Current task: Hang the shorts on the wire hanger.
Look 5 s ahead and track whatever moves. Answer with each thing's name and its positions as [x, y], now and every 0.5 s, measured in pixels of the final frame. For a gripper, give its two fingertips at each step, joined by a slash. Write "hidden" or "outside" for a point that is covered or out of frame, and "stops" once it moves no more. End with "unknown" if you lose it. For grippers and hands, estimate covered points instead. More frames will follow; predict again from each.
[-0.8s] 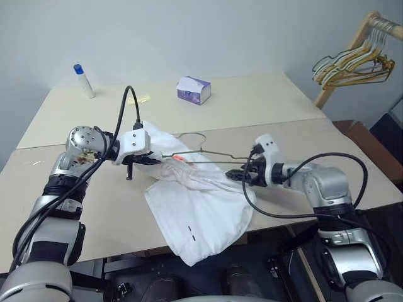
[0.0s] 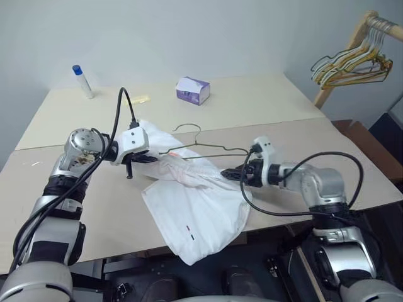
white shorts: [192, 198] [192, 198] [193, 196] [195, 191] [198, 187] [201, 184] [201, 182] [199, 179] [200, 178] [215, 180] [222, 182]
olive wire hanger: [200, 148] [198, 147] [194, 150] [187, 146] [186, 144] [184, 142] [182, 146] [178, 150] [179, 150] [197, 141] [208, 138]
left gripper: [158, 159]/[157, 155] [156, 159]/[156, 155] [153, 163]/[151, 159] [145, 164]/[144, 161] [144, 162]/[143, 158] [144, 159]/[142, 155] [141, 163]/[140, 159] [137, 168]/[137, 164] [139, 167]/[139, 163] [160, 152]/[160, 148] [171, 145]/[171, 141]
right gripper: [220, 174]/[221, 172] [217, 179]/[218, 177] [229, 169]/[231, 167] [243, 158]/[245, 156] [247, 151]/[249, 149] [250, 145]/[254, 142] [253, 143]/[266, 136] [256, 140]/[280, 126] [251, 139]/[276, 121] [233, 151]/[243, 126] [229, 155]/[232, 137]

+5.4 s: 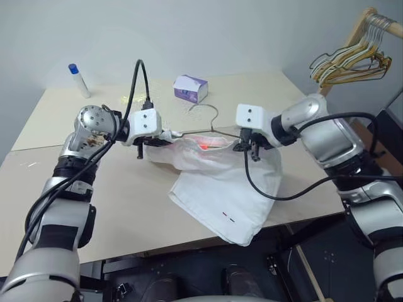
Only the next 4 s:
white shorts: [222, 182] [227, 187] [271, 177] [342, 161] [364, 184] [367, 194] [368, 196] [365, 198] [356, 201]
olive wire hanger: [212, 136] [242, 138] [341, 126] hidden hidden hidden hidden hidden hidden
left gripper: [173, 143]/[173, 139] [171, 130]/[164, 99] [187, 92]/[168, 64] [200, 82]/[183, 57] [200, 82]/[183, 57] [200, 86]/[183, 59] [200, 87]/[181, 60] [200, 89]/[181, 62] [186, 137]/[166, 111]
right gripper: [232, 149]/[234, 145] [252, 166]/[254, 163] [319, 163]/[321, 160] [383, 150]/[385, 146] outside outside outside outside [307, 89]/[344, 71]

